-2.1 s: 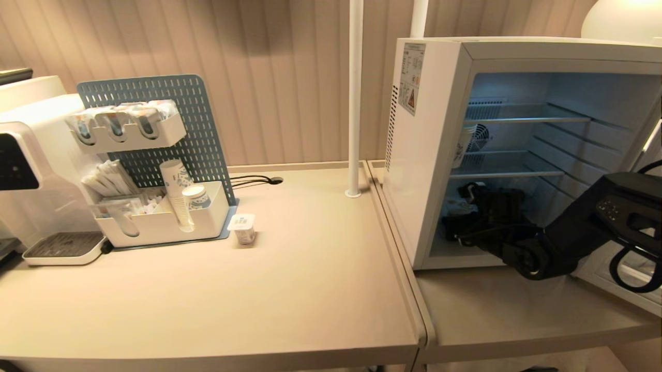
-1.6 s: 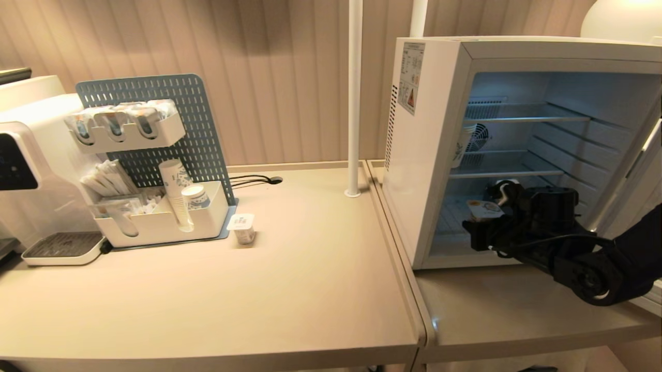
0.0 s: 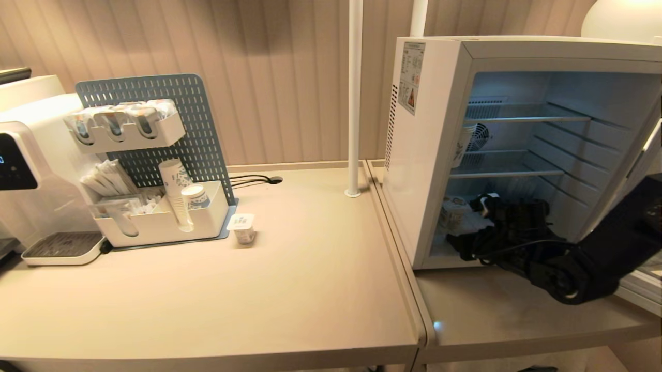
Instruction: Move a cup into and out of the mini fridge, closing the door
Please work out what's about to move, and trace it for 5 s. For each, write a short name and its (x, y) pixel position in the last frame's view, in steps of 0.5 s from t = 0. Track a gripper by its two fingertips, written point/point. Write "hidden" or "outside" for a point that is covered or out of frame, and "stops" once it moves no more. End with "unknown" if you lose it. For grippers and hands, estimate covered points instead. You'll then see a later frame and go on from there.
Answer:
small white yogurt cup: (453, 213) (453, 213) (453, 213) (453, 213) (453, 213) (450, 210) (447, 201) (458, 197) (470, 192) (489, 184) (507, 171)
small white yogurt cup: (243, 228) (243, 228) (243, 228) (243, 228) (243, 228) (245, 225) (252, 216) (267, 211) (283, 206) (307, 199) (337, 184)
robot's right gripper: (447, 236)/(479, 231) (514, 258)/(545, 251) outside outside stops

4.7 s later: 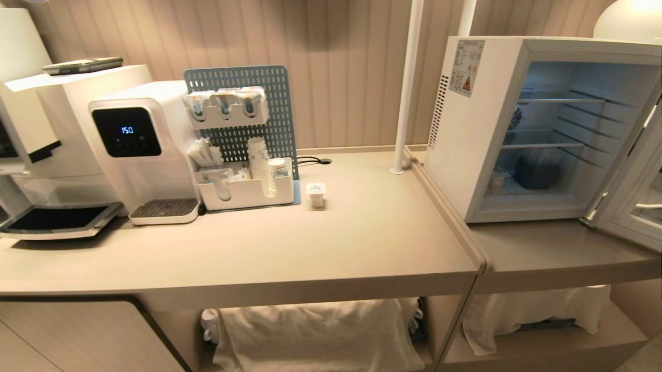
small white yogurt cup: (498, 181) (512, 165) (528, 161) hidden hidden hidden hidden hidden hidden hidden hidden
small white yogurt cup: (317, 195) (347, 179) (368, 173) (393, 173) (406, 173) (407, 173) (410, 178) (414, 183) (416, 186) (418, 191) (429, 205)

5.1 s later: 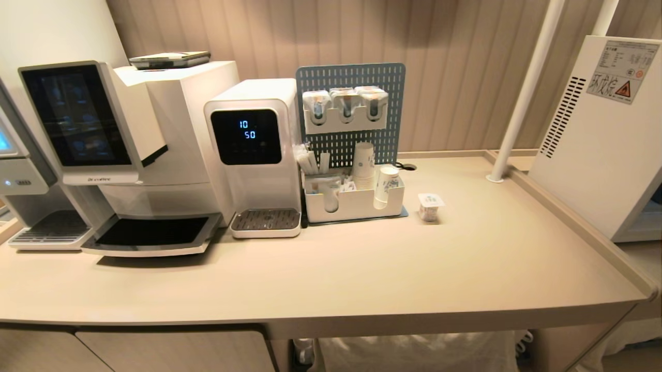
small white yogurt cup: (430, 207) (430, 207) (430, 207) (430, 207) (430, 207) (430, 207) (430, 207) (430, 207) (435, 208) (442, 209) (456, 210)
robot's right gripper: outside outside (511, 241)/(526, 240) (450, 215)/(479, 210) (432, 220)/(465, 213) (421, 213)/(454, 207) (418, 200)/(452, 195) (414, 204)/(447, 199) (421, 203)/(440, 200) (432, 208)/(443, 206) (444, 209)/(457, 207)

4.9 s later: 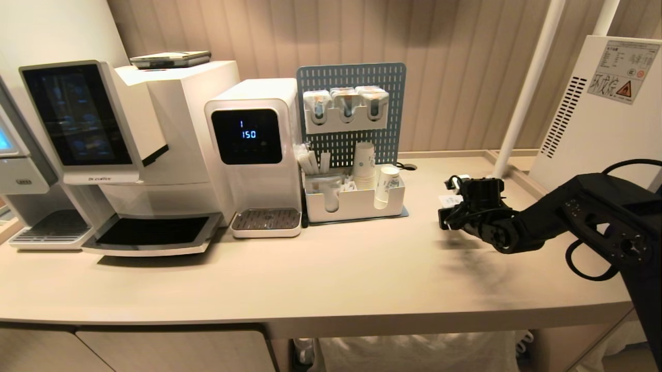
small white yogurt cup: (451, 210) (487, 212) (558, 218) (624, 224) hidden hidden hidden hidden hidden hidden hidden
robot's right gripper: (442, 209)/(455, 207) (463, 211)/(477, 208) (514, 216)/(533, 213) (482, 115)/(494, 115) outside stops

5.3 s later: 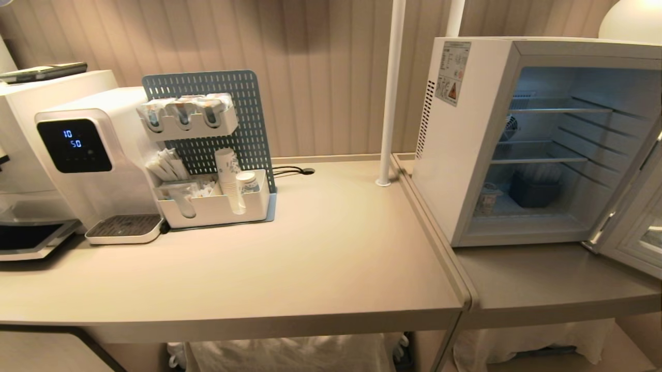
small white yogurt cup: (487, 198) (448, 198) (414, 199) stops
small white yogurt cup: hidden hidden hidden hidden hidden (648, 229) (555, 186) (502, 169) (498, 167) (498, 154) (486, 146)
robot's right gripper: outside outside outside outside outside (619, 221)/(640, 216) (523, 184)/(540, 181) (482, 170)/(497, 167) (479, 169)/(494, 167) (480, 153)/(495, 151) (470, 144)/(485, 143)

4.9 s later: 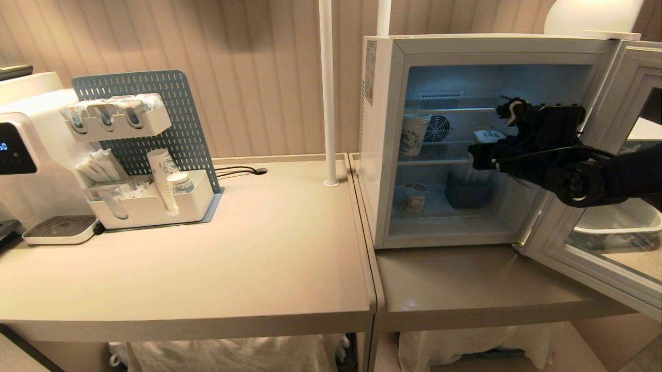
small white yogurt cup: (488, 147) (475, 145) (470, 144) stops
robot's right gripper: (471, 145)/(486, 143) (460, 145)/(475, 144) (455, 147)/(469, 146) (452, 152)/(465, 151) (450, 158)/(463, 157) (450, 162)/(463, 161) (448, 164)/(469, 162) (446, 164)/(471, 161) (444, 165)/(471, 163) (448, 168)/(477, 165) (451, 165)/(486, 161)

